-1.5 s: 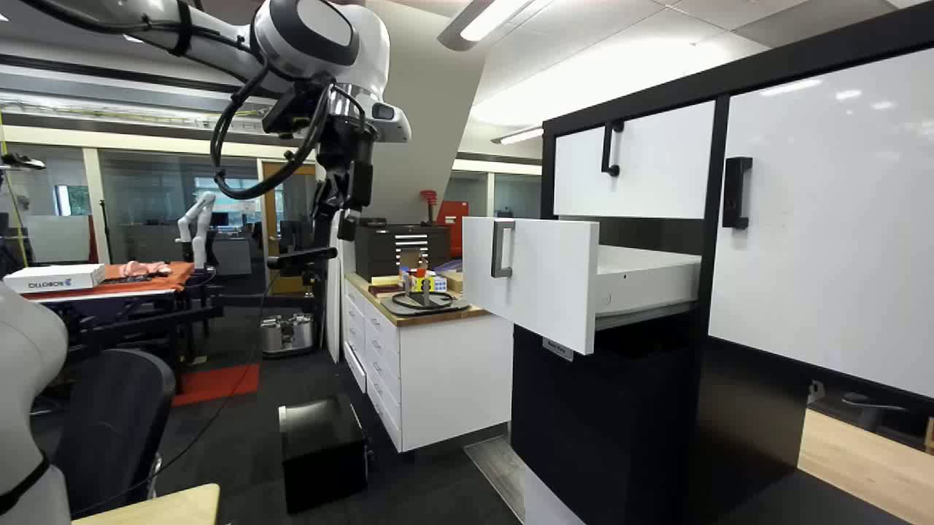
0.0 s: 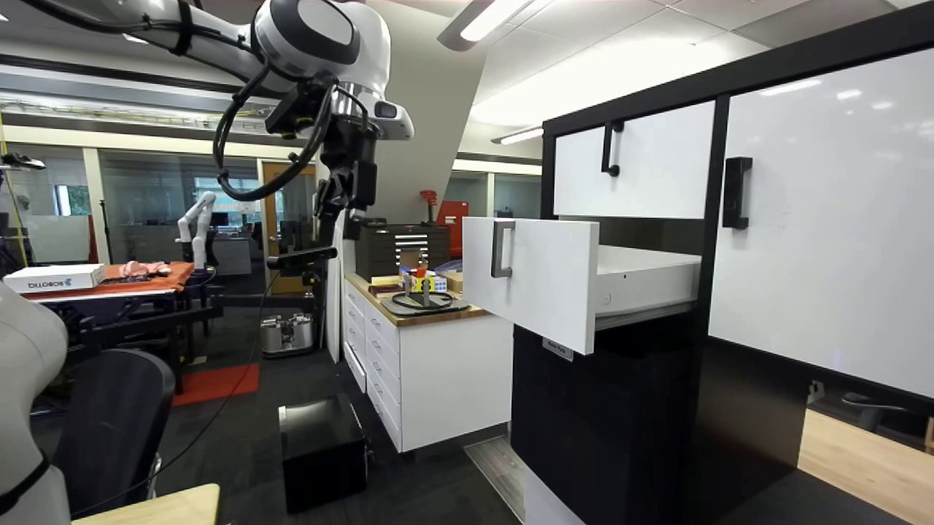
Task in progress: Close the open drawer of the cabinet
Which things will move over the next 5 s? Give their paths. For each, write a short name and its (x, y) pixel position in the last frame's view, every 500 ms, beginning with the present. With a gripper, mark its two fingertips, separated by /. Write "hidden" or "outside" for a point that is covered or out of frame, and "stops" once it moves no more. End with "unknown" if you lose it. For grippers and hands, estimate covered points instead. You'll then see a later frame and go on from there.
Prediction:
black robot gripper: (325, 238)/(350, 239) (362, 236)/(386, 234) (403, 238)/(422, 235) (433, 235)/(453, 236) (451, 228)/(475, 229) (461, 225)/(486, 227) (465, 226)/(491, 228) (470, 227)/(496, 229) (480, 234)/(500, 235) (490, 241)/(503, 241) (503, 246)/(511, 246)

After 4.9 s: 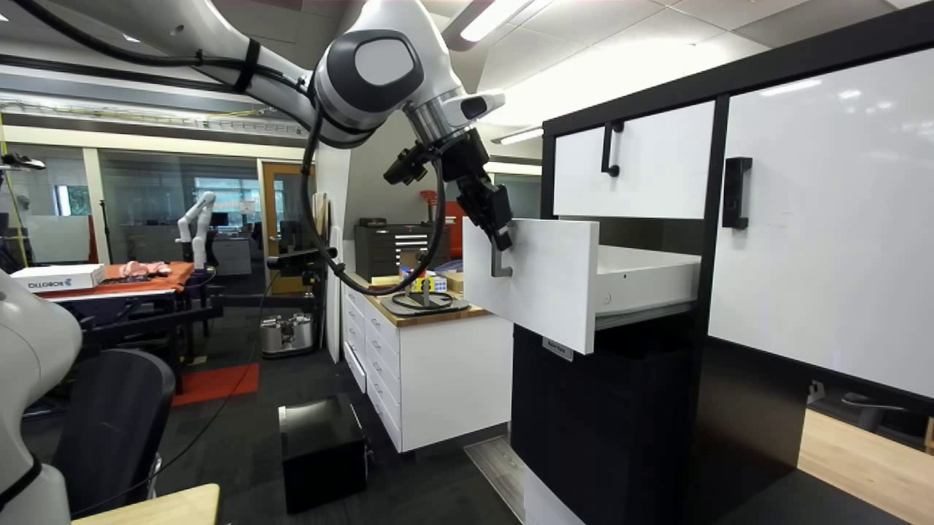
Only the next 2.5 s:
white drawer with grey handle: (566, 280) (585, 276) (604, 271) (615, 269) (621, 268) (627, 267)
black robot gripper: (499, 246)/(506, 246) (531, 244)/(538, 244) (562, 242)/(570, 242) (571, 237)/(584, 236) (565, 230)/(587, 229) (559, 224)/(590, 221)

